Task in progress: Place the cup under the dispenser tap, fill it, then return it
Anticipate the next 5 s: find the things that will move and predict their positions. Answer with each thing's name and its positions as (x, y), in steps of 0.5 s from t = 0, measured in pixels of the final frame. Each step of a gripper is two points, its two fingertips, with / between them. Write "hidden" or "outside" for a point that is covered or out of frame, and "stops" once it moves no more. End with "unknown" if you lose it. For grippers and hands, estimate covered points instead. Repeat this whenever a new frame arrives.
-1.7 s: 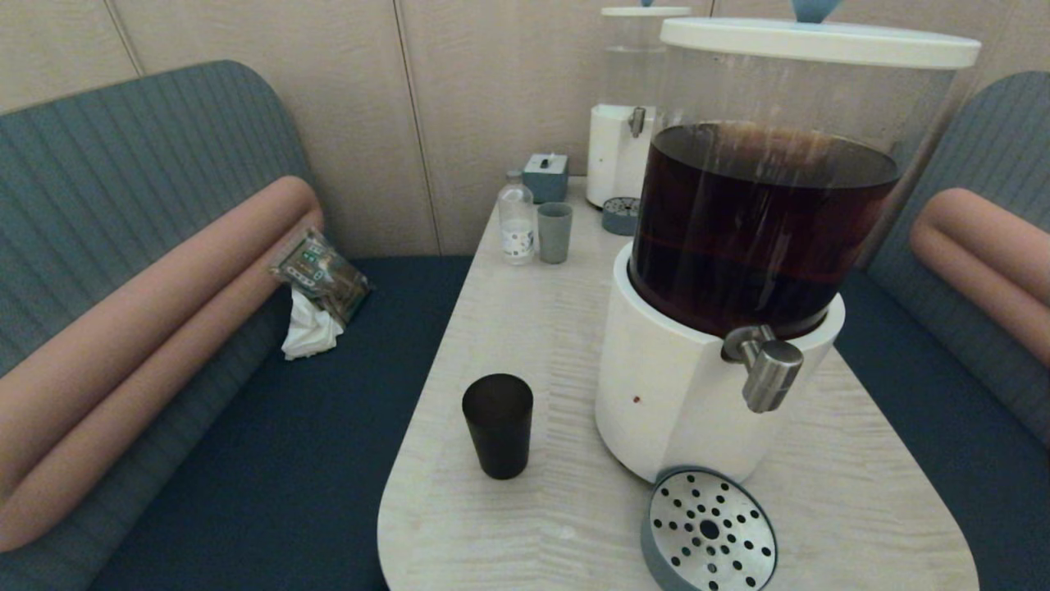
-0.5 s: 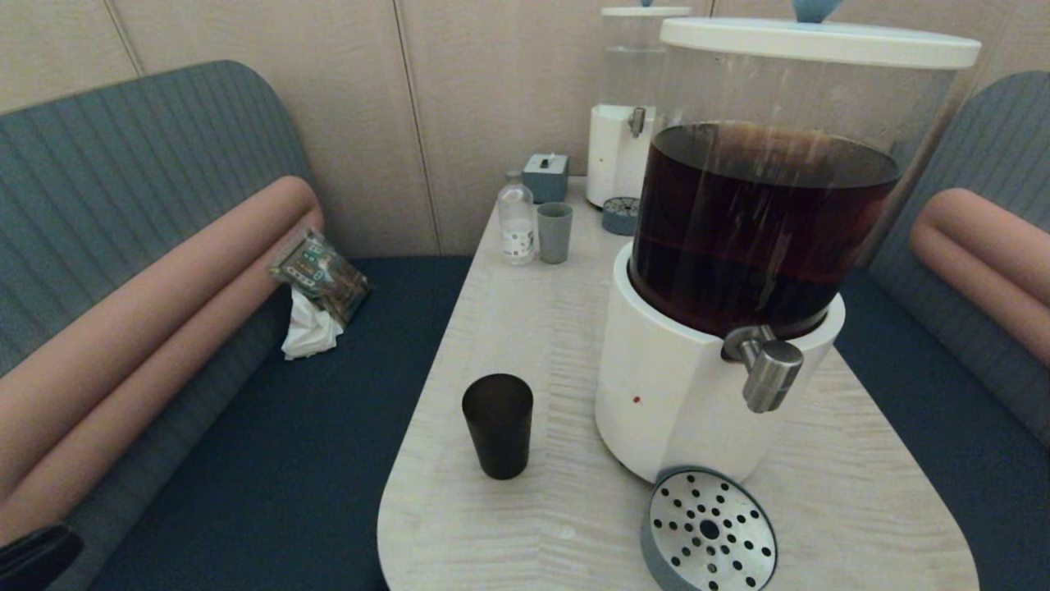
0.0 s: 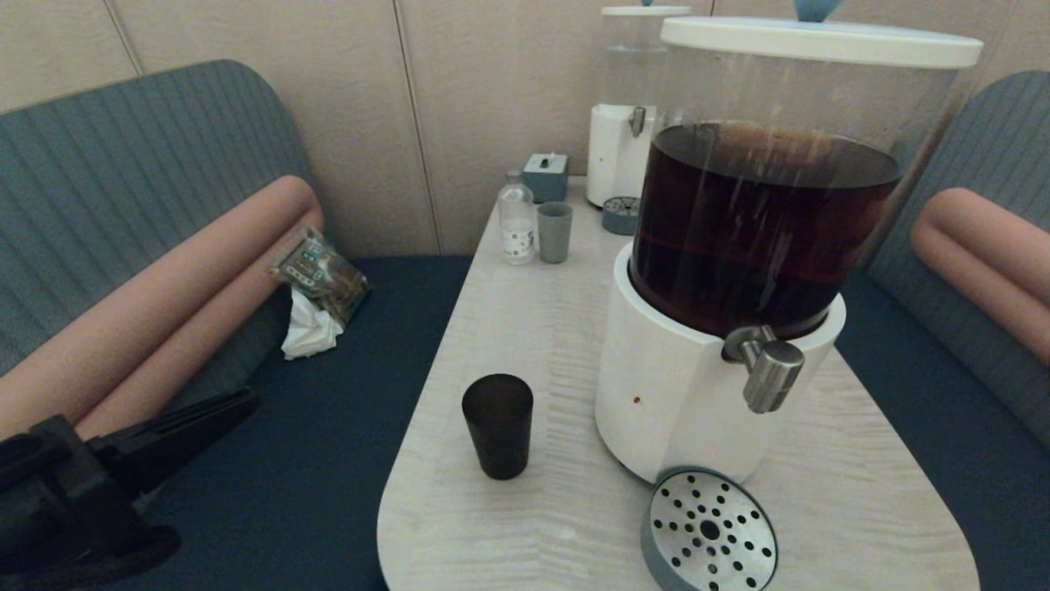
robot's left gripper: (246, 391)/(247, 392) (333, 379)/(347, 397) (330, 357)/(373, 385) (376, 397)/(413, 450) (412, 394)/(436, 458) (438, 402)/(455, 466) (455, 391)/(472, 451) (483, 400)/(499, 462) (500, 393)/(518, 452) (507, 387)/(529, 445) (510, 404)/(522, 441)

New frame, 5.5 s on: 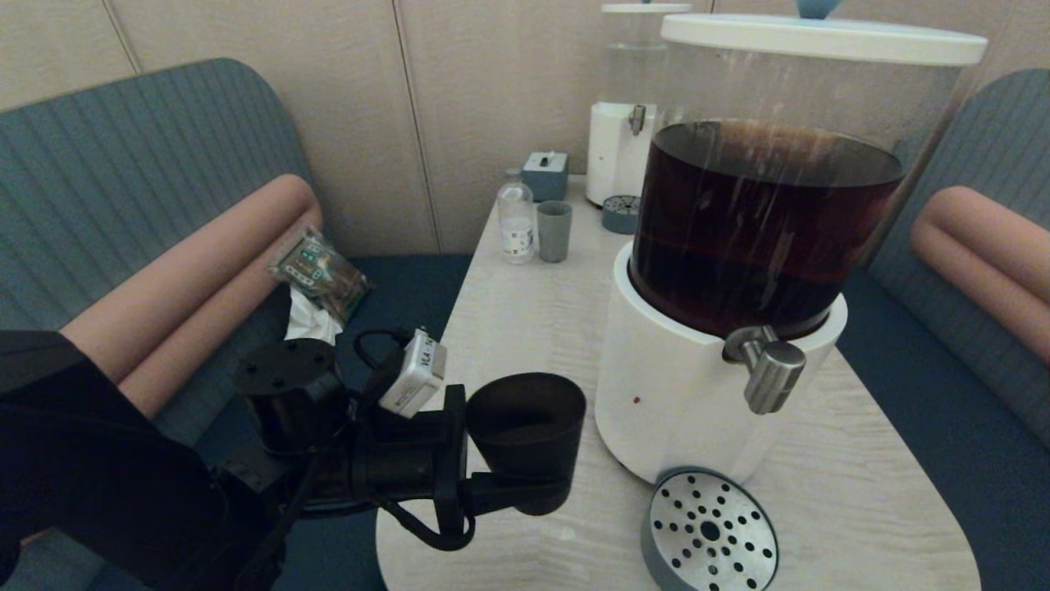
black cup: (528, 442) (608, 439) (647, 448) (683, 458) (697, 467) (700, 473) (704, 477) (714, 483) (721, 487) (724, 490) (720, 495)
robot's left gripper: (552, 412)/(564, 470) (627, 405)/(647, 471) (660, 417)/(682, 477) (693, 425)/(719, 483) (701, 440)/(728, 496) (706, 440)/(732, 493) (705, 446)/(730, 498) (713, 455)/(738, 507) (715, 455)/(750, 528) (712, 449)/(755, 540) (683, 461)/(732, 566)

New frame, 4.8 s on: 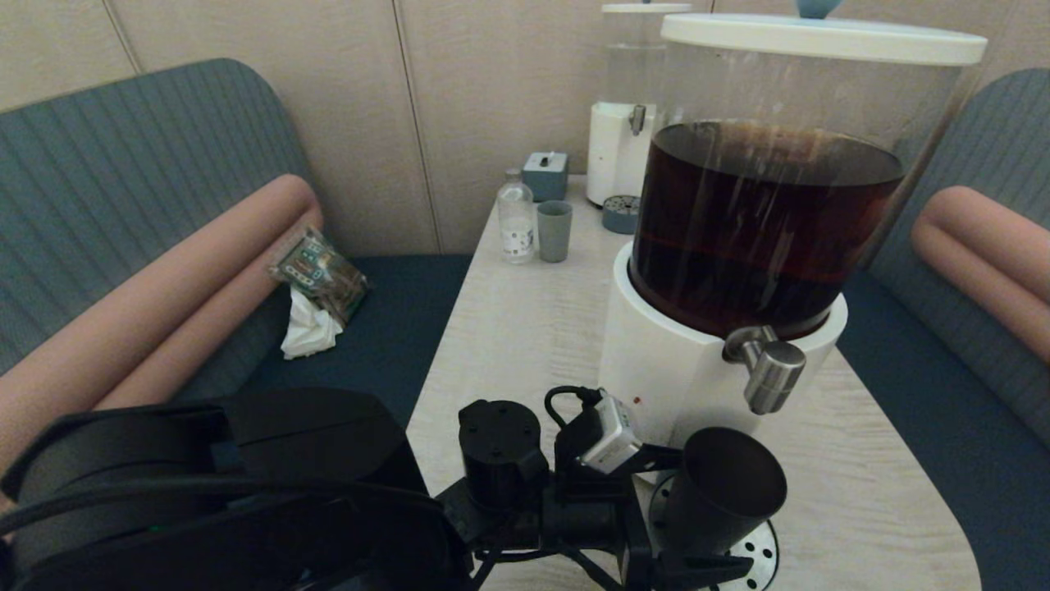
robot's left gripper: (696, 454)/(744, 553) (670, 466)/(722, 576) (658, 474)/(711, 588) (620, 491)/outside (631, 536)/(644, 567) (658, 547)/(659, 549) (676, 548)/(677, 550) (680, 540)/(681, 542) (687, 533)/(688, 535) (686, 534)/(687, 536) (631, 519)/(632, 522)

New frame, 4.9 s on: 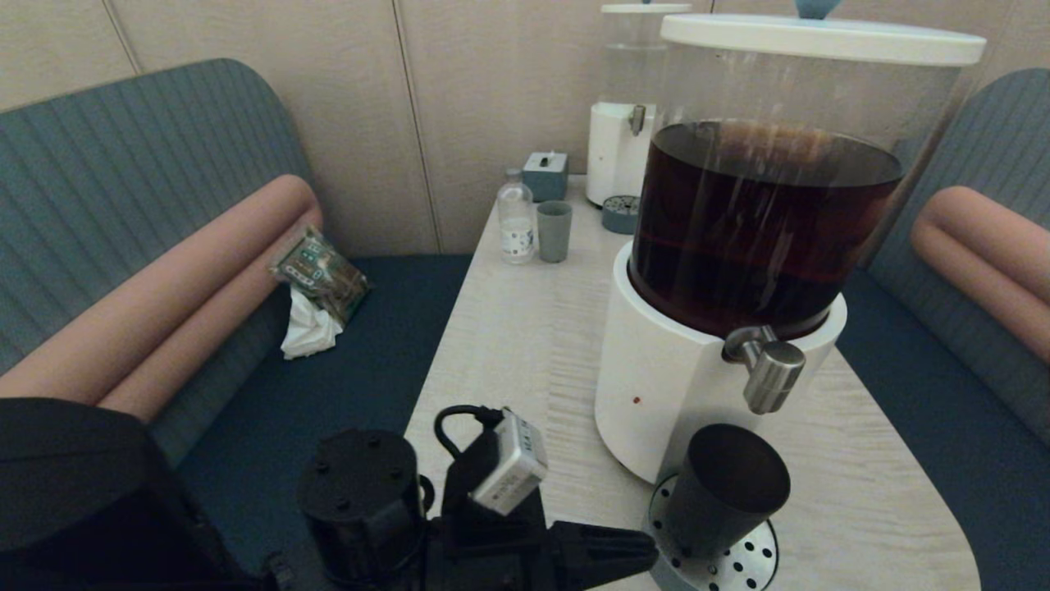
robot's left gripper: (648, 536)/(649, 538) (466, 340)/(467, 341) (233, 273)/(234, 273) outside outside outside outside outside outside stops

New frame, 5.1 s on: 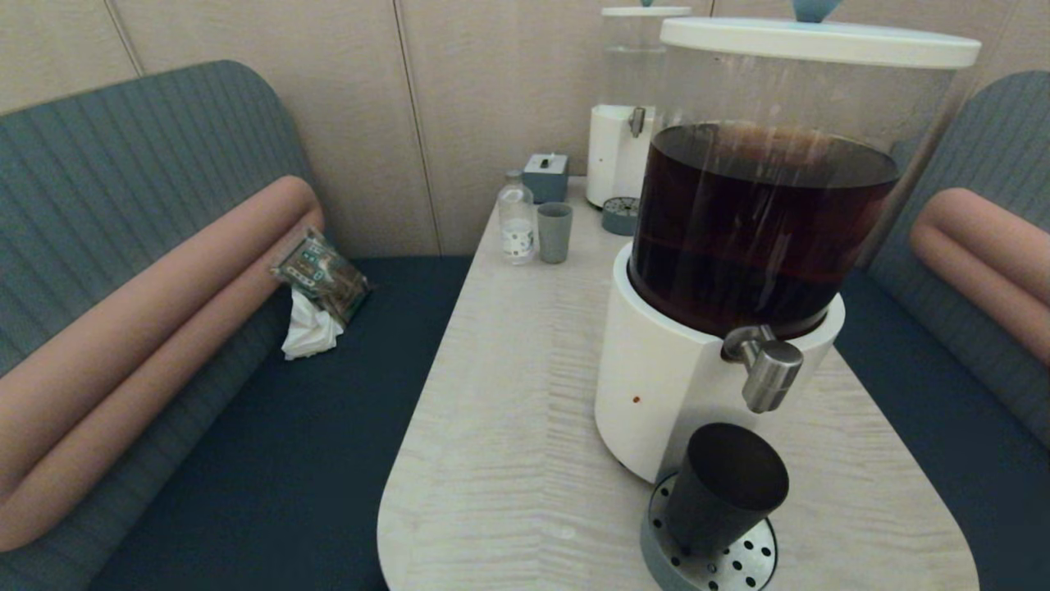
robot's right gripper: outside outside outside (1017, 293)/(1018, 293) (903, 316)/(904, 316) (864, 339)/(865, 339) (865, 346)/(866, 345) (859, 341)/(861, 341) (835, 336)/(837, 335) (818, 335)/(820, 334) (802, 347)/(804, 346)

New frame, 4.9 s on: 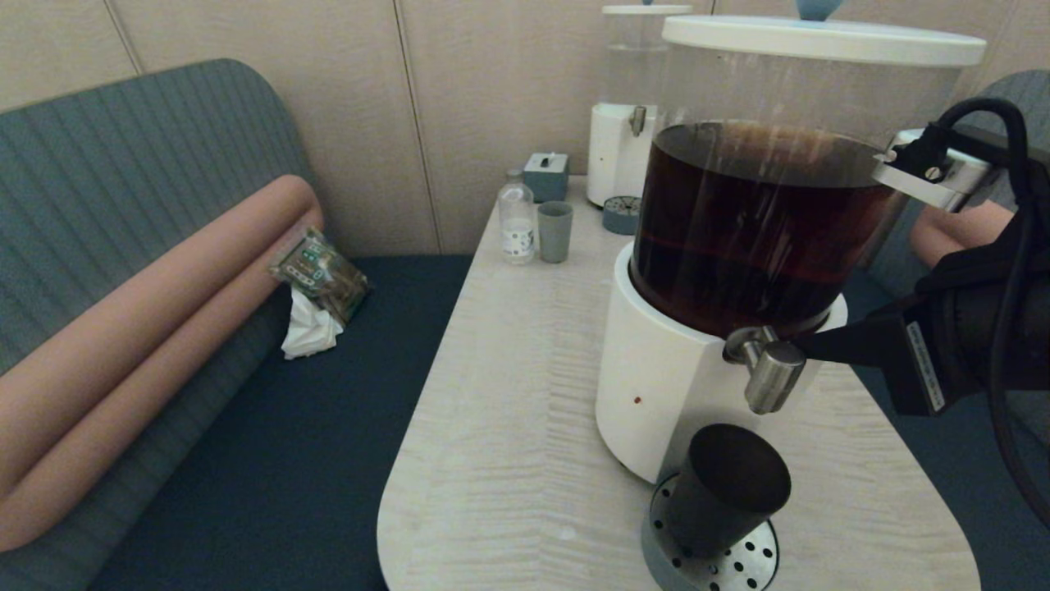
robot's right gripper: (807, 345)/(809, 344) (792, 348)/(794, 347) (783, 344)/(785, 344) (777, 347)/(779, 346) (763, 338)/(765, 337) (768, 345)/(770, 344) (764, 365)/(766, 364) (791, 338)/(792, 336) (960, 270)/(961, 269) outside outside

